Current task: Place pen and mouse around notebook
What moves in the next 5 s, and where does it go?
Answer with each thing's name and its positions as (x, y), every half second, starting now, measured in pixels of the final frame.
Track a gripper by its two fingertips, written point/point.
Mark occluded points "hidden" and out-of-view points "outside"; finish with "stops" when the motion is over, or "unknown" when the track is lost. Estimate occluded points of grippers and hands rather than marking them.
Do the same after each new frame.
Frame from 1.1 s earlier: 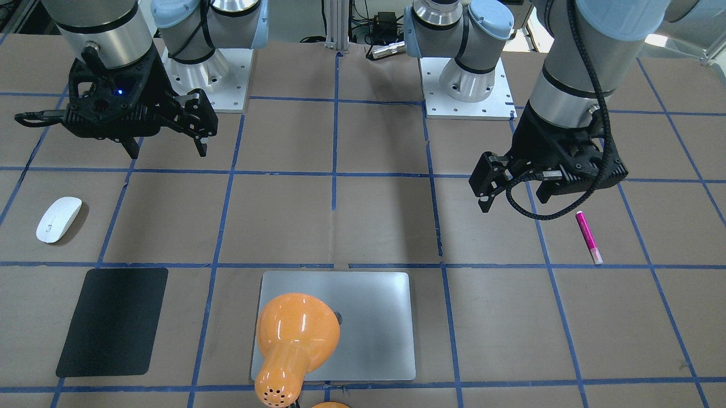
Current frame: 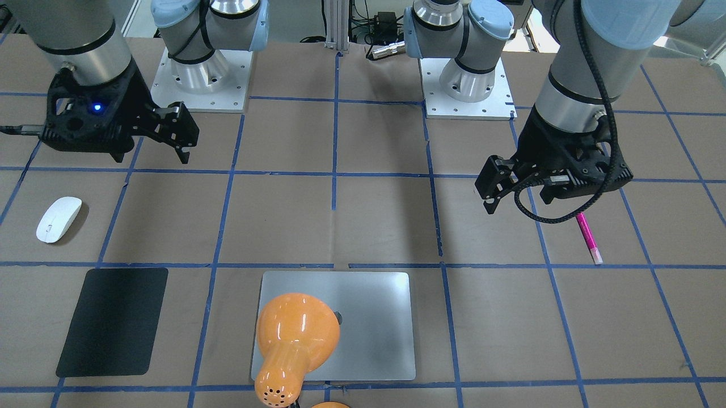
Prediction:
white computer mouse: (59, 219) (59, 219) (59, 219) (59, 219) (56, 220) (53, 221) (64, 248) (86, 296) (97, 307) (106, 312) (112, 316)
pink pen: (589, 237) (589, 237) (589, 237) (589, 237) (590, 238) (591, 239) (574, 243) (544, 251) (473, 243) (394, 233) (337, 225)
robot's left gripper: (543, 202)/(492, 211) (623, 221)/(577, 226) (638, 252)/(597, 251) (624, 258)/(588, 257) (603, 258)/(588, 257) (597, 259)/(591, 258) (600, 265)/(594, 265) (564, 277)/(558, 280) (500, 277)/(496, 282) (408, 257)/(404, 262) (360, 230)/(358, 236)
robot's right gripper: (184, 160)/(125, 159) (112, 198)/(59, 198) (85, 214)/(42, 210) (76, 217)/(37, 210) (78, 217)/(40, 210) (79, 218)/(50, 213) (53, 235)/(24, 231) (104, 286)/(71, 290) (125, 303)/(94, 308) (131, 307)/(100, 309) (134, 308)/(90, 309)

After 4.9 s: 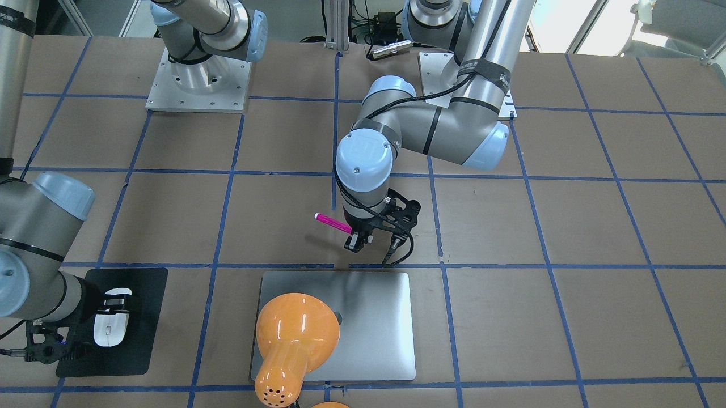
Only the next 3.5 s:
robot's left gripper: (368, 235)/(365, 241) (350, 224)/(348, 230) (360, 218)/(352, 236) (393, 206)/(366, 238) (488, 183)/(442, 205) (524, 183)/(470, 193) (518, 190)/(465, 201) (524, 194)/(470, 206)
robot's right gripper: (133, 308)/(95, 309) (127, 301)/(78, 302) (138, 268)/(82, 273) (159, 214)/(98, 222) (187, 155)/(123, 163) (198, 152)/(135, 154) (201, 165)/(141, 165) (201, 168)/(141, 168)

